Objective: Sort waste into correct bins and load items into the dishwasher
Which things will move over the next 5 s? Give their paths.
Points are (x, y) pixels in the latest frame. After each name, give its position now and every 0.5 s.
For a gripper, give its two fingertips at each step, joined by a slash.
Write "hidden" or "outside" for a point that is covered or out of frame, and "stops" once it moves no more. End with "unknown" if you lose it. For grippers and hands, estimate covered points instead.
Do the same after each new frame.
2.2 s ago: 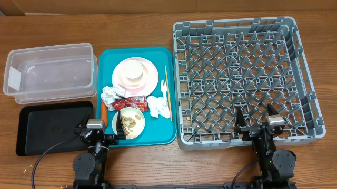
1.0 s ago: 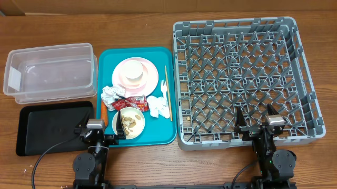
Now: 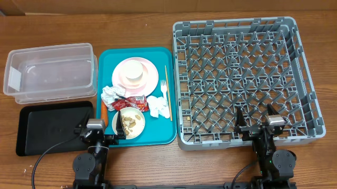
robot's left gripper: (90, 111)/(119, 112) (90, 111)/(119, 112) (90, 111)/(119, 112) (89, 108)/(118, 109) (79, 113)/(112, 115) (86, 103)/(119, 108) (124, 103)/(145, 107) (142, 97)/(169, 104) (151, 100)/(169, 104) (150, 100)/(169, 105) (152, 100)/(166, 103)

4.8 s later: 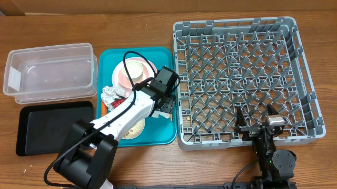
white crumpled napkin: (158, 107) (158, 107) (161, 100) (160, 85) (97, 69) (53, 62) (62, 80) (64, 83) hidden hidden (64, 83)
robot's left gripper: (151, 100)/(168, 104) (154, 101)/(164, 103) (160, 99)/(160, 99) (162, 75)/(162, 75) (91, 56)/(91, 56) (40, 53)/(40, 53) (40, 71)/(56, 58) (41, 69)/(62, 52) (78, 93)/(101, 81) (94, 104)/(114, 96) (92, 101)/(112, 92)

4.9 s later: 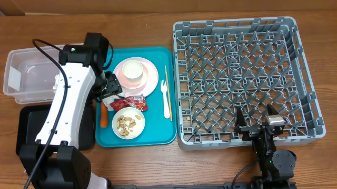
crumpled paper ball: (112, 97) (112, 97) (112, 97) (112, 97) (112, 97) (112, 99) (104, 86) hidden hidden (43, 74) (43, 74)
robot's left gripper: (93, 102)/(114, 94) (96, 99)/(115, 91) (99, 96)/(117, 88) (104, 95)/(120, 89) (106, 95)/(120, 90) (113, 96)/(113, 96) (104, 76)/(104, 76) (59, 57)/(59, 57) (33, 70)/(33, 70) (10, 71)/(30, 52) (74, 96)/(98, 84)

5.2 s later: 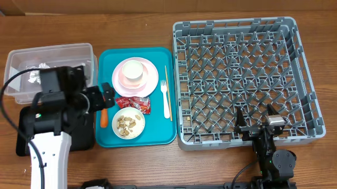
red snack wrapper: (133, 104) (133, 104) (133, 104) (133, 104) (133, 104) (130, 97) (128, 90) (125, 83) (97, 66) (73, 55) (64, 69)
robot's left gripper: (88, 97)/(115, 91) (102, 95)/(123, 96) (109, 97)/(125, 98) (113, 98)/(127, 100) (115, 100)/(127, 102) (121, 101)/(121, 101) (120, 100)/(120, 100) (108, 78)/(108, 78) (68, 62)/(68, 62) (57, 60)/(58, 60) (40, 59)/(67, 54)

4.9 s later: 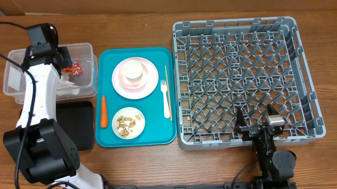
robot's left gripper: (47, 60)/(62, 57) (46, 64)/(74, 59) (89, 89)/(117, 84) (122, 106)/(142, 105) (142, 116)/(149, 116) (143, 118)/(151, 118) (139, 116)/(147, 116) (141, 118)/(148, 117) (141, 122)/(147, 122) stops

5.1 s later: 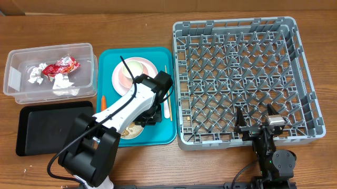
white bowl with food scraps: (128, 123) (128, 123) (128, 123) (128, 123) (128, 123) (127, 124) (126, 125) (125, 124) (125, 127) (108, 120) (81, 120)
robot's left gripper: (141, 124)/(145, 124) (141, 124)/(145, 124) (141, 124)/(145, 124) (142, 124)/(146, 124) (142, 124)/(146, 124) (140, 127)/(141, 127) (140, 123)/(143, 123) (140, 126)/(140, 126) (141, 128)/(141, 128) (128, 115)/(128, 115) (84, 110)/(84, 110)

